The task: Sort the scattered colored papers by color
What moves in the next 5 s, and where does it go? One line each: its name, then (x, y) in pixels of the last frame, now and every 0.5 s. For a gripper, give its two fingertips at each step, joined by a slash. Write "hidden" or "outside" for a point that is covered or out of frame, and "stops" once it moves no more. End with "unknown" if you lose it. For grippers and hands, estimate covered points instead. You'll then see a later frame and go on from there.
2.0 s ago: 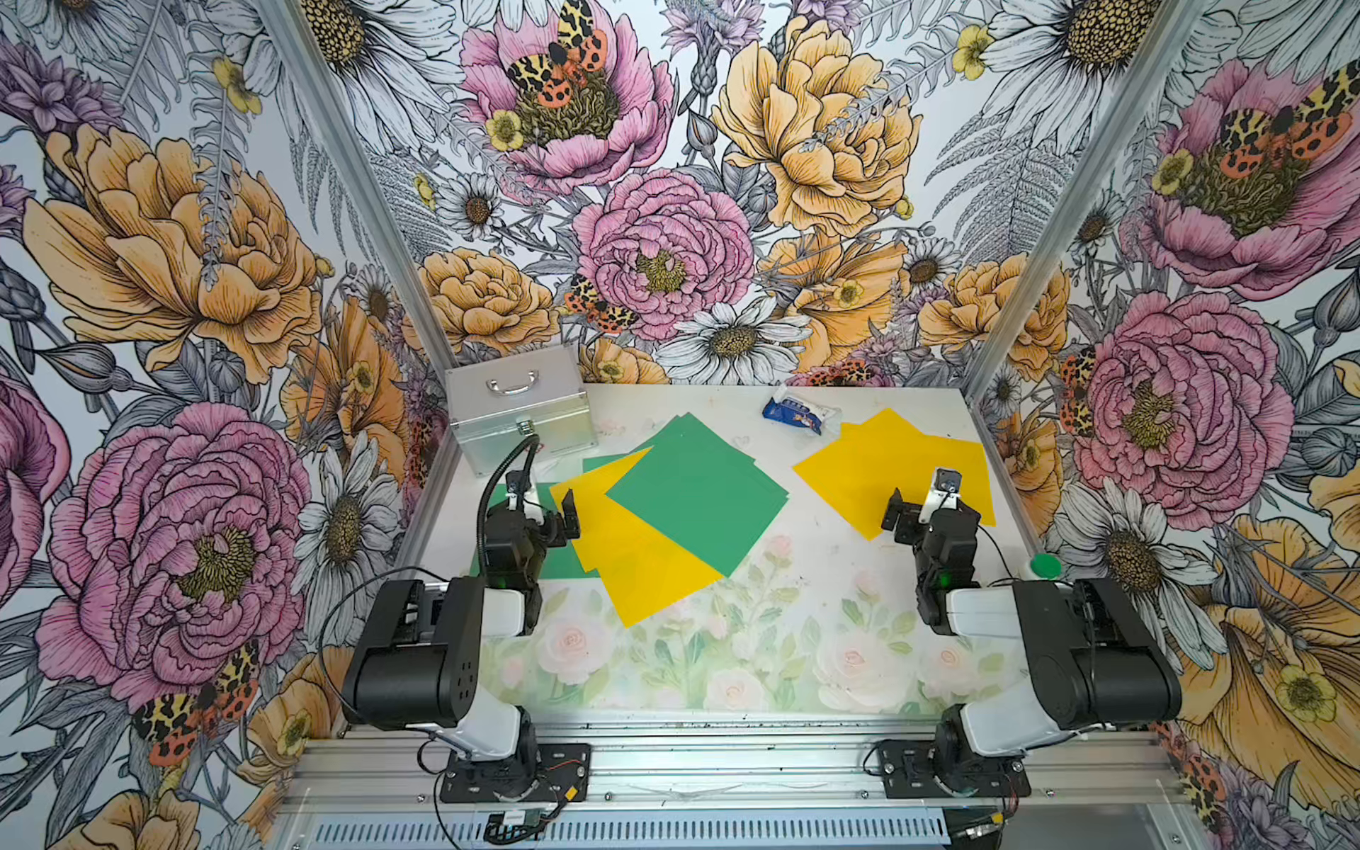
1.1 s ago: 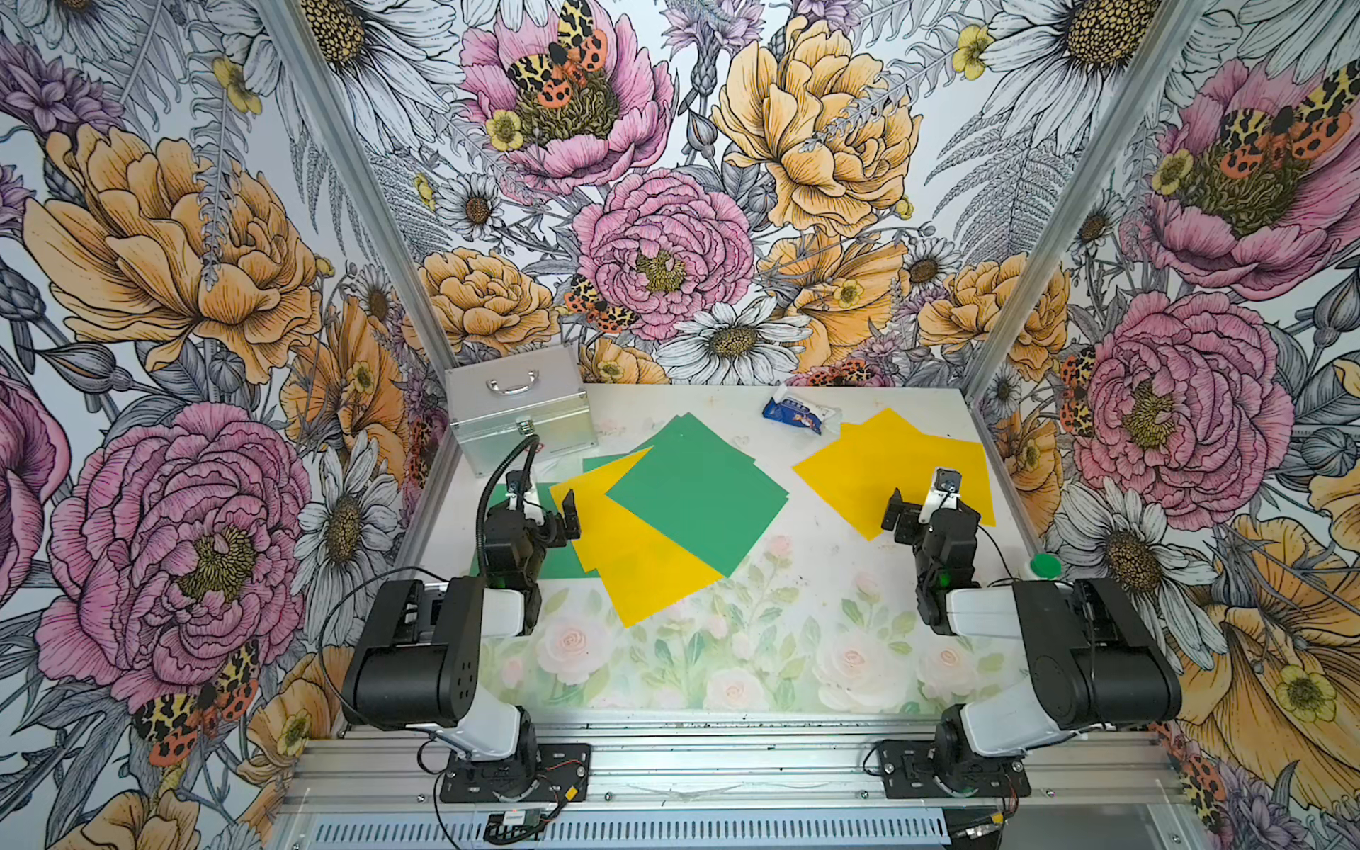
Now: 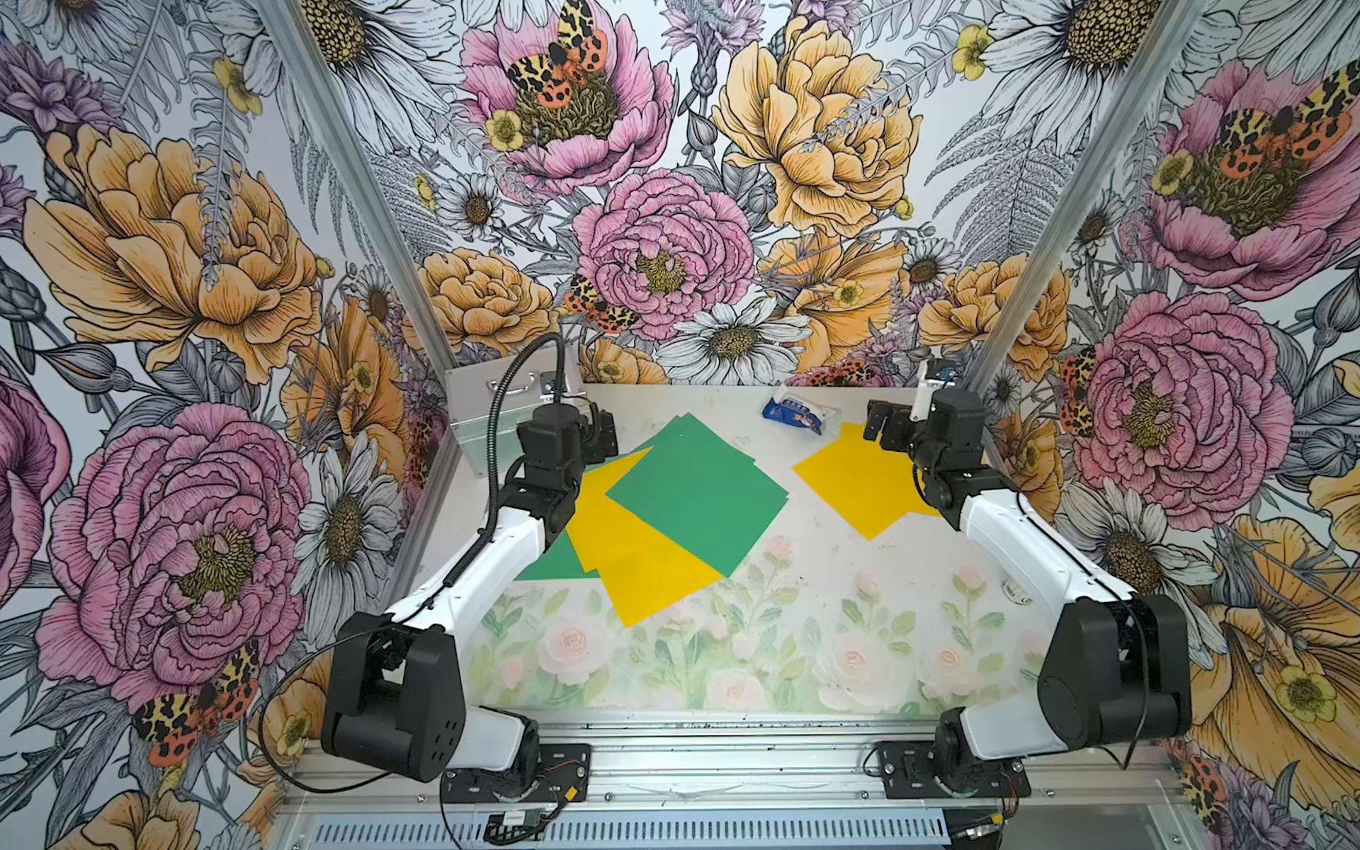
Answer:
green paper sheet 1: (697, 493) (697, 493) (697, 493) (697, 493) (704, 500) (706, 501) (707, 501) (711, 503) (729, 482) (744, 472) (758, 466)
yellow paper sheet 2: (646, 548) (646, 548) (646, 548) (646, 548) (648, 550) (649, 551) (650, 552) (655, 556) (667, 564) stops
robot's left gripper: (544, 421)/(601, 414) (597, 467)/(643, 453) (600, 479)/(638, 457) (613, 478)/(651, 457) (626, 481)/(663, 460) (627, 481)/(664, 460) (630, 482)/(667, 461) (631, 482)/(668, 461) (638, 498)/(672, 470) (686, 520)/(709, 483) (730, 502)/(742, 463)
robot's right gripper: (870, 404)/(924, 412) (780, 470)/(817, 485) (760, 475)/(793, 494) (743, 472)/(774, 491) (749, 485)/(771, 499) (761, 503)/(785, 516) (776, 511)/(785, 515) (781, 505)/(782, 506) (786, 468)/(787, 468) (795, 439)/(796, 440) (810, 422)/(811, 422)

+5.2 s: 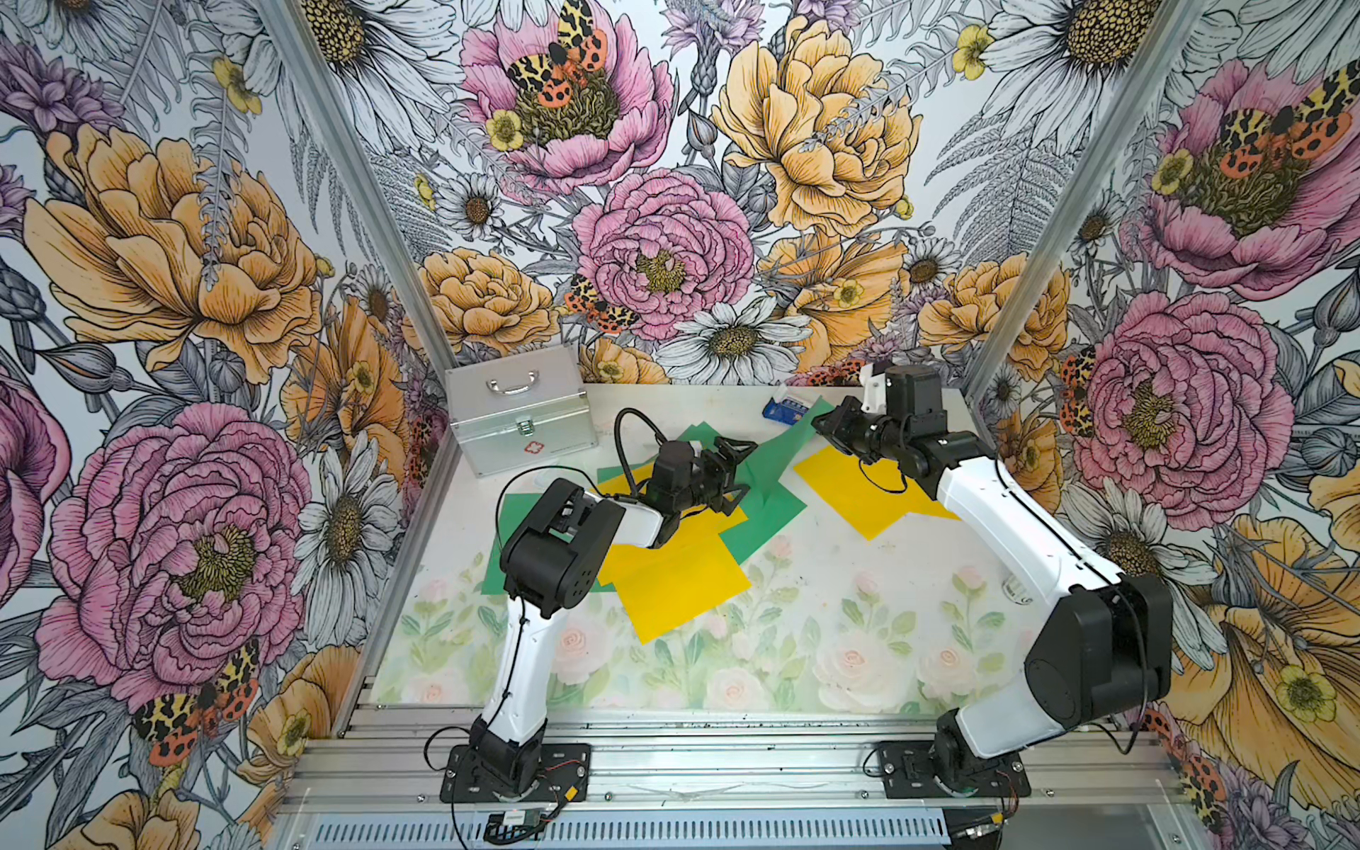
green paper sheet 1: (765, 463) (771, 465) (788, 465) (791, 471) (791, 478) (794, 482) (800, 483) (833, 484) (881, 494) (902, 540) (914, 588)
robot's left gripper: (749, 486)/(757, 446) (765, 499)/(770, 458) (788, 497)/(789, 458) (789, 511)/(791, 470) (796, 489)/(795, 471) (782, 485)/(781, 476) (776, 476)/(776, 476) (806, 453)/(806, 453) (886, 482)/(887, 482) (892, 539)/(892, 539) (877, 563)/(878, 563)
robot's right gripper: (816, 421)/(816, 421) (824, 421)/(824, 421) (828, 425)/(828, 425) (835, 422)/(835, 422) (839, 435)/(839, 435) (850, 455)/(851, 456) (855, 461)/(869, 475) (891, 458)/(934, 484) (949, 418)/(950, 418) (932, 467)/(933, 468) (904, 544)/(904, 545)

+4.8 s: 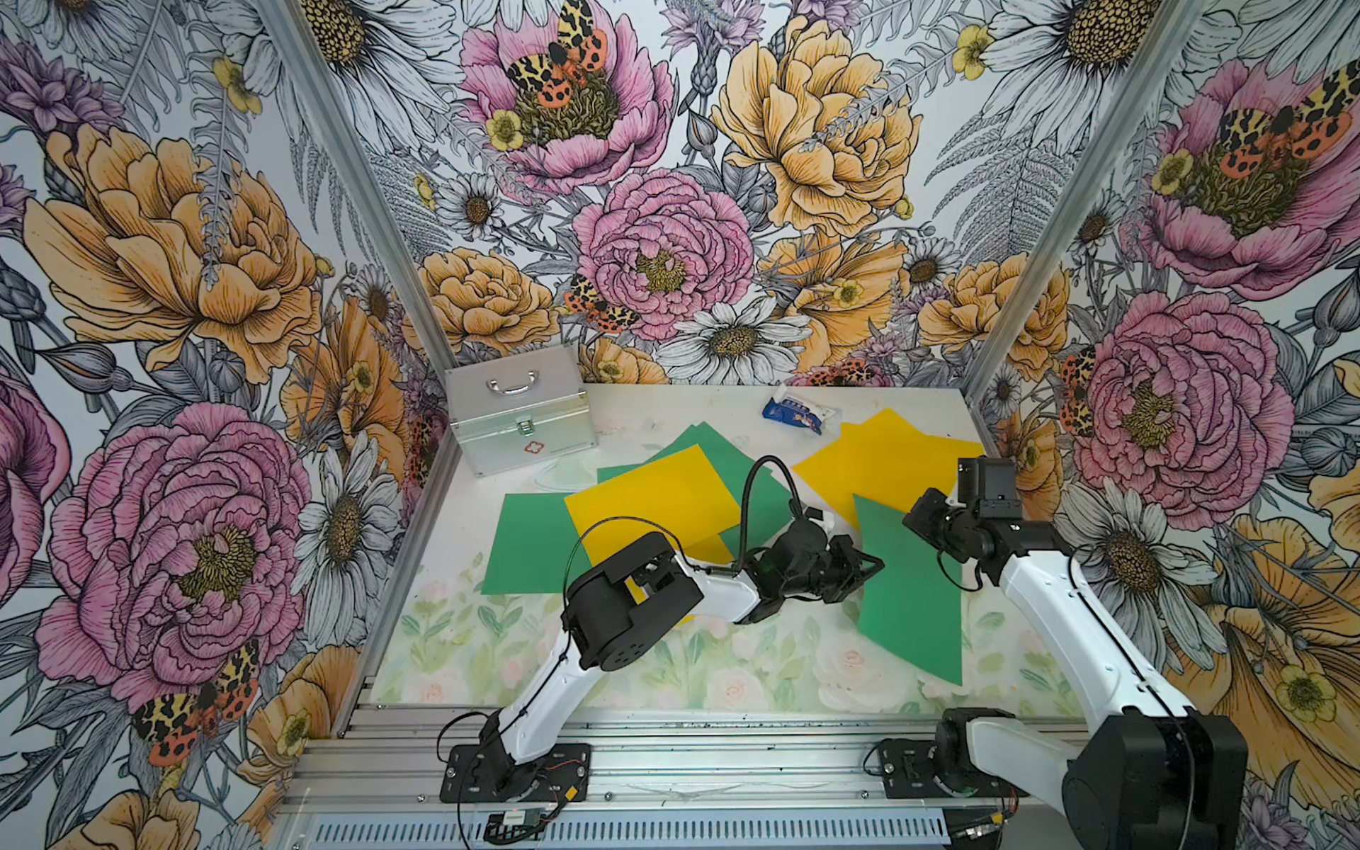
yellow paper sheet 1: (655, 508) (655, 508) (655, 508) (655, 508) (655, 508) (655, 508) (655, 508) (658, 506) (670, 501) (679, 496) (686, 488)
yellow paper sheet 2: (669, 565) (669, 565) (669, 565) (669, 565) (669, 565) (669, 565) (669, 565) (671, 564) (676, 558) (684, 553) (694, 551)
green paper sheet 2: (565, 542) (565, 542) (565, 542) (565, 542) (565, 542) (565, 542) (565, 542) (569, 540) (583, 531) (592, 527) (598, 527)
robot's left gripper: (882, 565)/(883, 564) (885, 584)/(885, 583) (881, 589)/(882, 588) (866, 603)/(894, 572) (755, 526)/(798, 501) (594, 518)/(640, 488) (549, 554)/(583, 515) (571, 537)/(601, 500) (594, 517)/(618, 480) (613, 506)/(635, 472) (619, 508)/(641, 471)
robot's right gripper: (916, 516)/(916, 517) (898, 567)/(899, 567) (897, 569)/(898, 570) (897, 563)/(898, 564) (892, 554)/(893, 555) (782, 480)/(810, 492) (737, 501)/(765, 514) (728, 495)/(753, 510) (721, 496)/(742, 510) (714, 493)/(733, 507) (722, 494)/(728, 499)

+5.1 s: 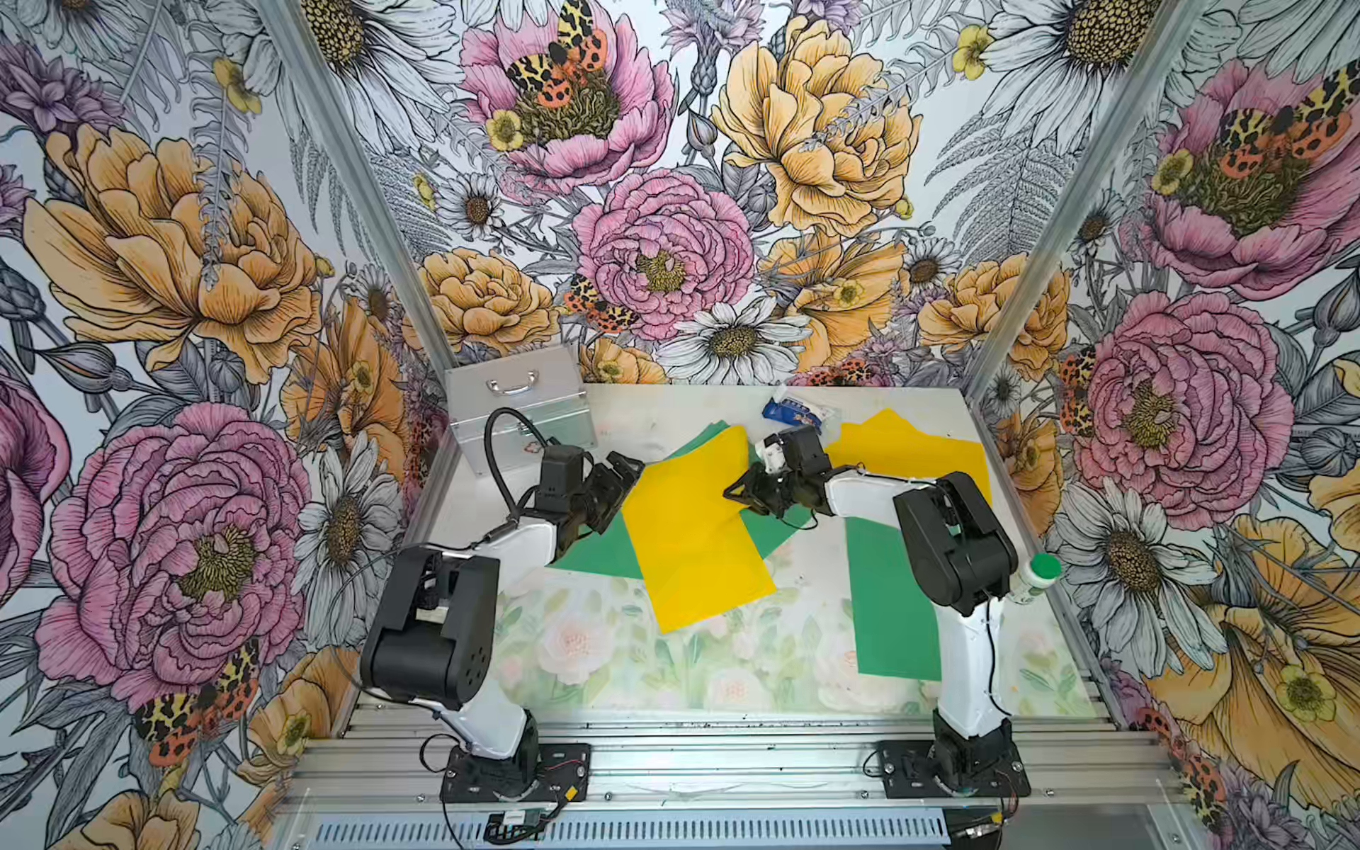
yellow paper sheet 1: (686, 487) (702, 467) (719, 460) (731, 460) (737, 467) (745, 465) (746, 449) (742, 429) (748, 419) (744, 431) (742, 442)
robot's left gripper: (620, 503)/(644, 466) (678, 543)/(705, 506) (703, 544)/(717, 502) (733, 533)/(735, 492) (729, 506)/(728, 493) (722, 497)/(723, 496) (721, 448)/(722, 447) (703, 448)/(704, 449) (705, 450)/(706, 451) (697, 472)/(698, 473) (685, 472)/(686, 473)
robot's right gripper: (724, 493)/(730, 498) (736, 476)/(741, 480) (749, 468)/(753, 472) (756, 472)/(758, 475) (764, 484)/(767, 487) (769, 493)/(781, 505) (788, 470)/(816, 485) (765, 486)/(797, 488) (754, 472)/(782, 454) (752, 468)/(775, 435) (754, 456)/(765, 437)

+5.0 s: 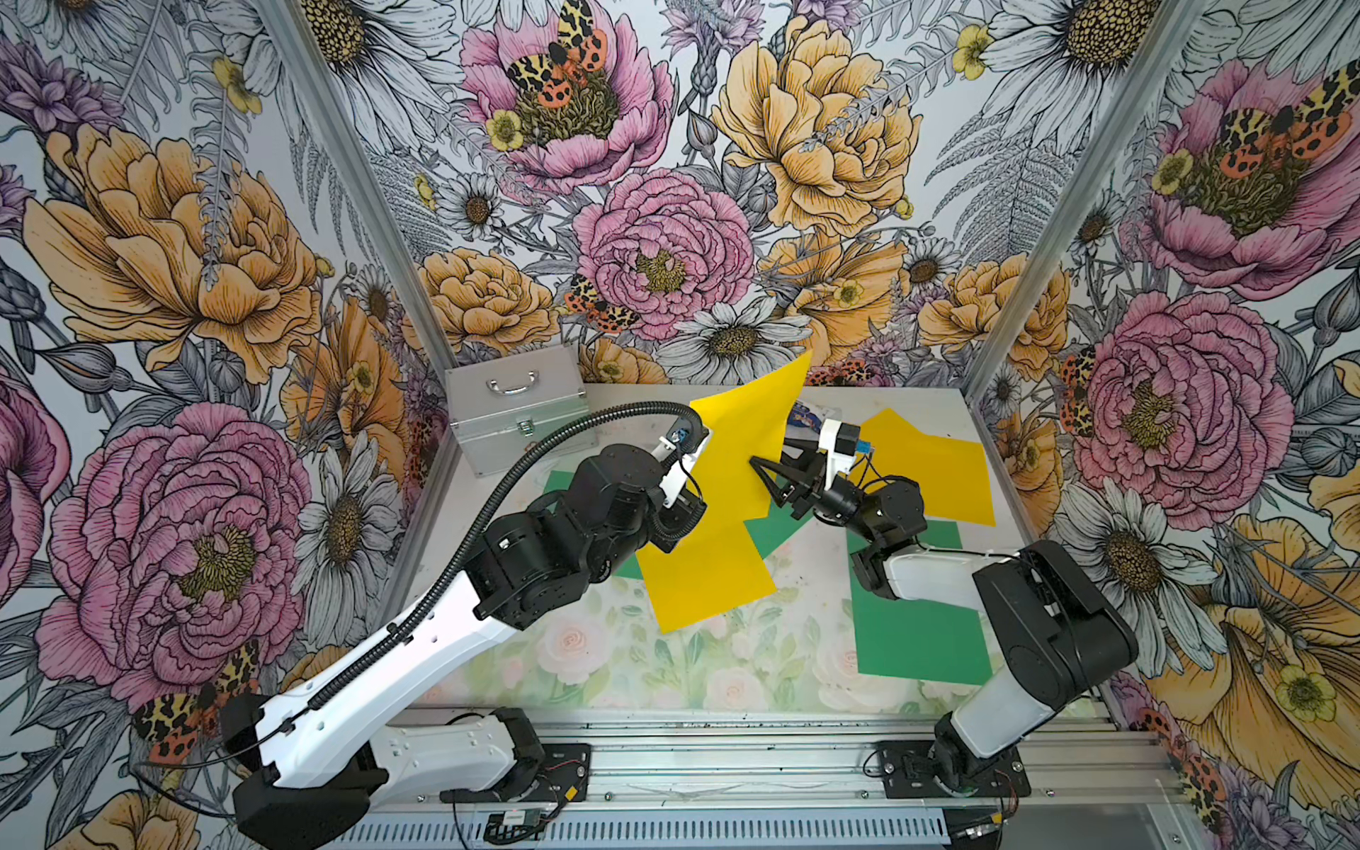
yellow paper sheet 1: (742, 442) (731, 449) (717, 453) (742, 440) (786, 431) (783, 431) (768, 437) (742, 452) (661, 482) (582, 507) (544, 534)
yellow paper sheet 2: (695, 550) (695, 550) (695, 550) (695, 550) (695, 550) (709, 535) (734, 509) (740, 503) stops
green paper sheet 2: (601, 527) (601, 527) (601, 527) (601, 527) (601, 527) (614, 517) (636, 499) stops
green paper sheet 3: (731, 493) (731, 493) (731, 493) (731, 493) (731, 493) (735, 489) (744, 480) (751, 473) stops
green paper sheet 4: (703, 491) (703, 491) (703, 491) (703, 491) (703, 491) (712, 486) (728, 476) (736, 471) stops
robot's left gripper: (685, 472)/(686, 473) (671, 462)/(676, 466) (524, 448)/(594, 445) (583, 532)/(634, 511) (628, 564)/(674, 542) (646, 552)/(688, 529) (689, 510)/(725, 487) (628, 496)/(672, 472) (490, 543)/(534, 502) (474, 550)/(516, 506) (465, 545)/(507, 499)
robot's right gripper: (754, 456)/(765, 437) (763, 454)/(763, 453) (750, 454)/(751, 453) (782, 402)/(783, 402) (837, 404)/(838, 404) (838, 403)/(838, 403) (826, 408)/(827, 408) (792, 426)/(793, 426) (671, 455)/(671, 455) (587, 474)/(587, 474) (566, 512)/(566, 512)

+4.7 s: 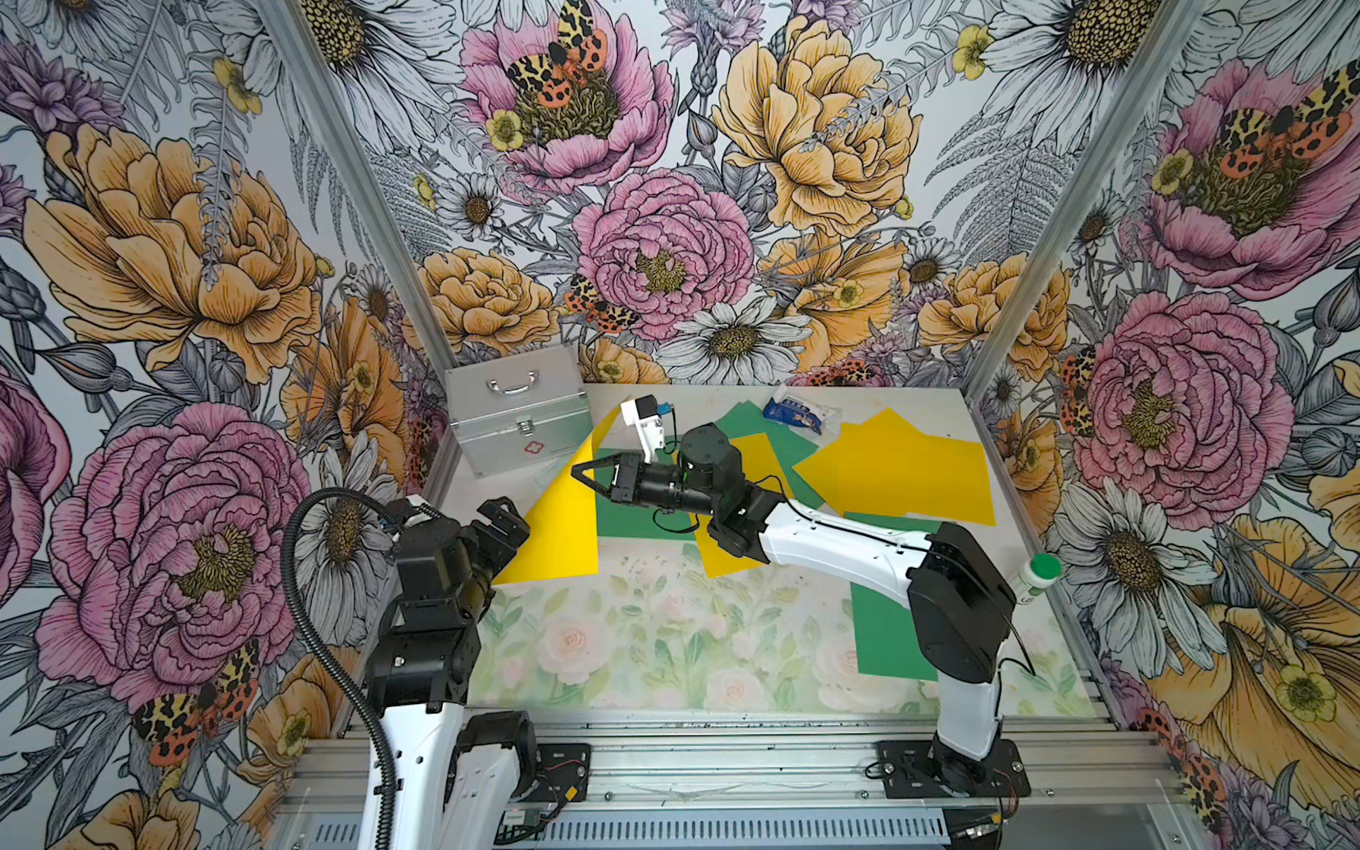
yellow paper sheet 1: (561, 510) (533, 550) (535, 566) (536, 573) stops
robot's left gripper: (467, 547)/(508, 502) (467, 547)/(508, 501) (482, 563)/(520, 516) (486, 565)/(522, 518) (514, 556)/(554, 515) (592, 495)/(631, 465) (656, 468)/(691, 446) (680, 474)/(715, 453) (688, 473)/(721, 452) (684, 472)/(717, 451) (661, 474)/(692, 446)
robot's right gripper: (572, 472)/(572, 472) (572, 541)/(572, 542) (566, 552)/(567, 552) (573, 563)/(589, 575) (619, 534)/(659, 558) (750, 520)/(792, 537) (793, 513)/(830, 536) (777, 512)/(804, 530) (773, 520)/(785, 530) (783, 532)/(783, 533) (778, 491)/(778, 491)

